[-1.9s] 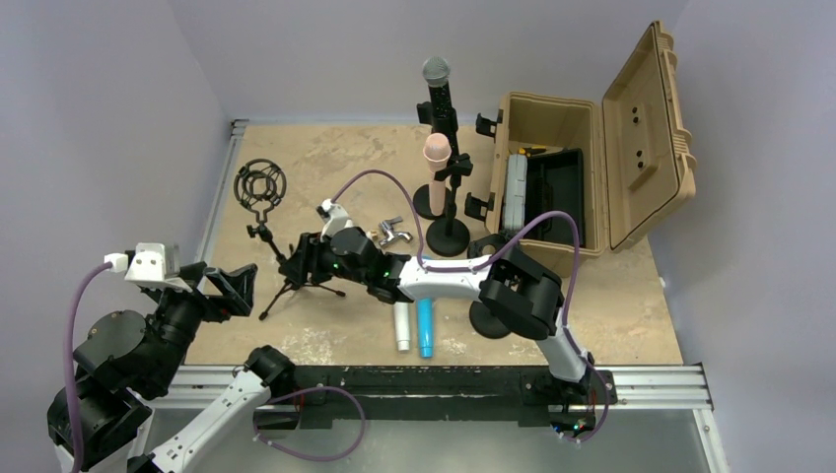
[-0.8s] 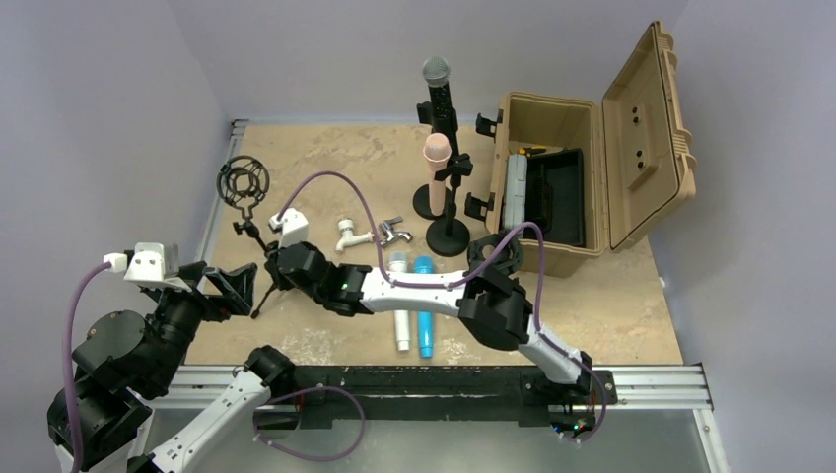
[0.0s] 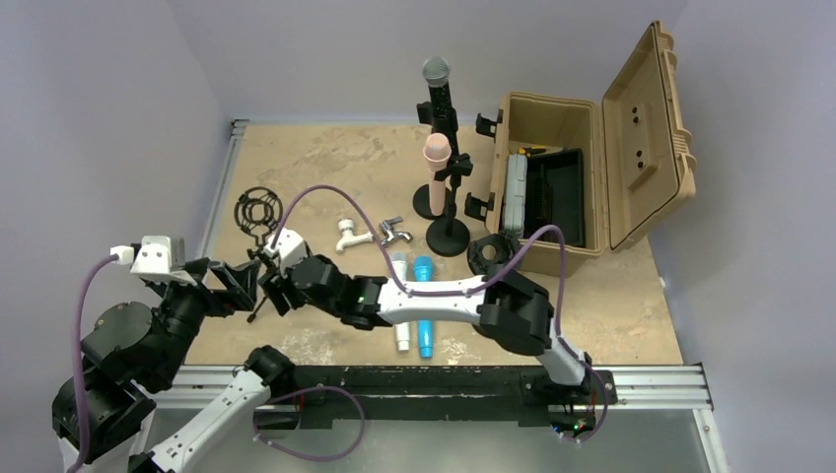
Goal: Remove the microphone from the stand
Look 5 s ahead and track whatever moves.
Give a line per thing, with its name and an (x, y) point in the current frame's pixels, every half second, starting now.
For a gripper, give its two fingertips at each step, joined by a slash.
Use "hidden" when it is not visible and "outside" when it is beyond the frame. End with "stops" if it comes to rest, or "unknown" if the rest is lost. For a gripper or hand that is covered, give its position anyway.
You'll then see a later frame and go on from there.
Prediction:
robot's left gripper: (211, 257)/(257, 259) (247, 242)/(292, 245) (296, 228)/(336, 234) (349, 198)/(385, 208) (401, 161)/(438, 169) (413, 146)/(451, 153) (421, 145)/(446, 149) (430, 147)/(449, 156) (435, 154)/(450, 168) stops
robot's right gripper: (267, 289)/(287, 269) (304, 274)/(325, 253) (389, 208)/(417, 195) (443, 164)/(480, 160) (468, 159)/(503, 154) (477, 168)/(512, 162) (469, 176)/(505, 169) (460, 179)/(498, 169) (477, 189)/(509, 167) (457, 198)/(479, 170) (435, 196)/(454, 169)

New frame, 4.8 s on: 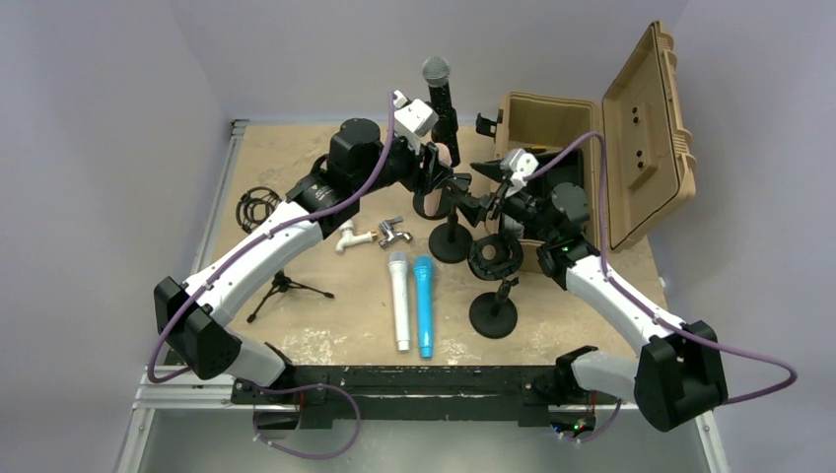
pink microphone: (436, 178) (436, 178) (436, 178) (435, 178) (429, 176) (399, 177) (364, 207) (364, 272) (374, 311) stops
robot's left gripper: (436, 155)/(451, 169) (436, 156)/(451, 170) (436, 157)/(450, 171) (436, 157)/(450, 171) (433, 161)/(448, 174) (392, 144)/(413, 153) (359, 163)/(382, 167) (368, 249)/(387, 250) (370, 277)/(388, 275) (371, 273)/(389, 270) (369, 273)/(387, 269)

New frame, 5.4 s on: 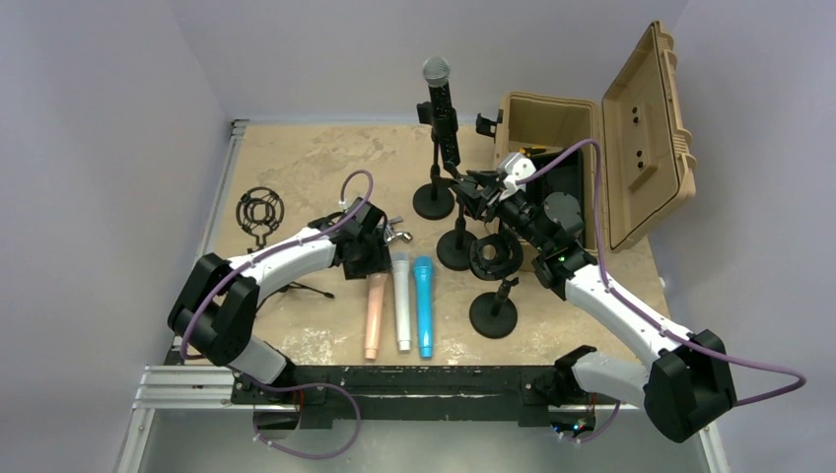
robot's left gripper: (366, 275)/(388, 270) (354, 253)/(379, 248) (317, 184)/(351, 192) (313, 201)/(347, 216) (312, 201)/(347, 217) (317, 201)/(351, 217) stops
robot's right gripper: (455, 183)/(465, 173) (456, 182)/(467, 172) (460, 177)/(481, 165) (463, 153)/(495, 148) (467, 166)/(486, 161) (466, 175)/(480, 168) (469, 174)/(478, 169) (472, 171)/(481, 167) (475, 195)/(484, 193) (461, 194)/(474, 191) (463, 154)/(496, 149)

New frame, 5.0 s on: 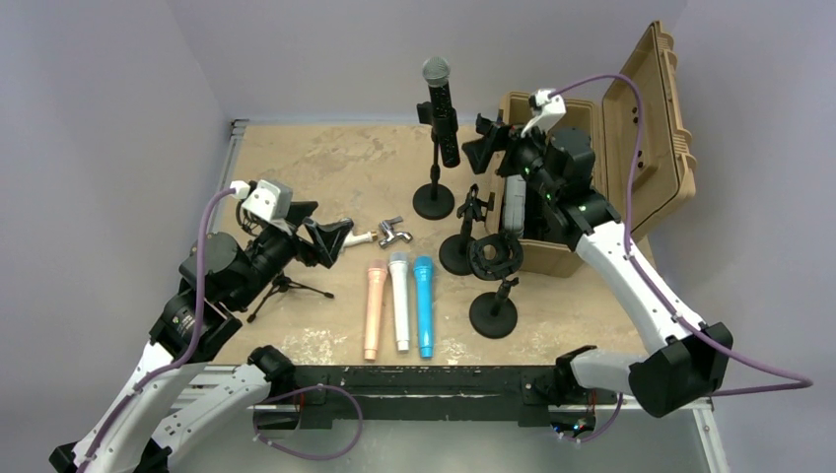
black microphone with silver head: (441, 111) (441, 111) (441, 111) (437, 111) (428, 108) (426, 104) (430, 100) (434, 96) (435, 96) (439, 98) (432, 94)
robot's left gripper: (320, 203)/(351, 220) (321, 204)/(352, 221) (322, 204)/(353, 221) (323, 204)/(355, 221) (351, 208)/(381, 225) (375, 179)/(405, 194) (372, 128)/(403, 143) (404, 107)/(427, 132) (413, 104)/(433, 129) (422, 113)/(429, 122) (414, 117)/(425, 127)
robot's right gripper: (463, 145)/(497, 140) (429, 85)/(473, 90) (422, 92)/(462, 101) (435, 94)/(449, 93) (410, 104)/(424, 94) (412, 103)/(421, 89) (414, 101)/(421, 87) (420, 98)/(427, 84) (420, 97)/(427, 83) (423, 99)/(430, 86) (419, 92)/(427, 80)

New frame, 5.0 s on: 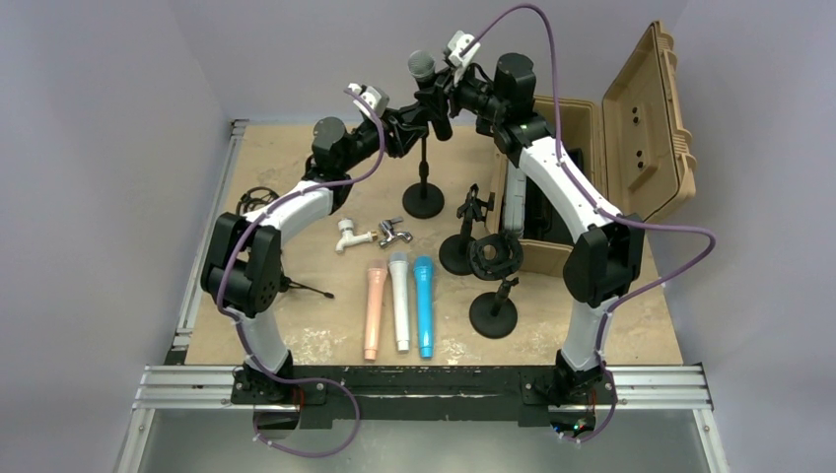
black microphone with silver head: (431, 94) (429, 86) (431, 92) (434, 101) (436, 101) (435, 89) (453, 41) (490, 16) (513, 30) (522, 54) (524, 61)
robot's left gripper: (414, 117)/(425, 127) (412, 105)/(425, 115) (420, 121)/(432, 132) (413, 118)/(438, 142) (419, 112)/(440, 135) (425, 120)/(434, 129) (422, 120)/(434, 130) (420, 119)/(433, 130) (411, 125)/(438, 137) (400, 96)/(425, 95) (412, 106)/(430, 103)
robot's right gripper: (418, 91)/(427, 79) (411, 73)/(419, 61) (419, 97)/(426, 84) (422, 99)/(429, 85) (422, 100)/(429, 86) (423, 95)/(429, 81) (420, 39)/(430, 24) outside (498, 33)/(516, 26) (510, 42)/(528, 34) (509, 47)/(527, 39)

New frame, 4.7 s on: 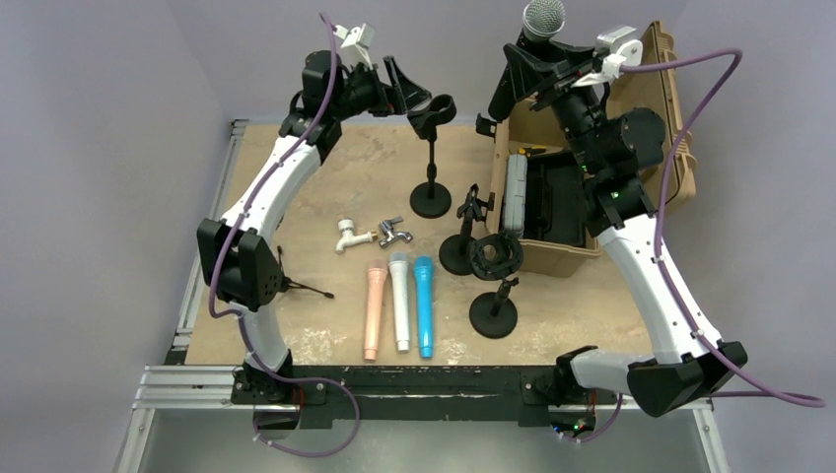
black microphone with silver head: (525, 60) (523, 62) (521, 64) (519, 66) (511, 72) (468, 115) (379, 204) (334, 266) (340, 286) (344, 296) (345, 299)
robot's left gripper: (406, 95)/(429, 94) (413, 104)/(429, 102) (419, 107)/(432, 107) (417, 126)/(429, 127) (414, 137)/(432, 138) (380, 101)/(413, 107) (283, 143)/(331, 152) (254, 156)/(308, 167) (243, 159)/(297, 167) stops
robot's right gripper: (511, 43)/(529, 35) (509, 48)/(526, 40) (508, 49)/(526, 41) (505, 52)/(522, 44) (501, 55)/(517, 46) (474, 79)/(486, 73) (355, 175)/(364, 175) (327, 253)/(339, 254) (334, 273)/(347, 275) (339, 280)/(352, 282) (342, 284)/(355, 287)

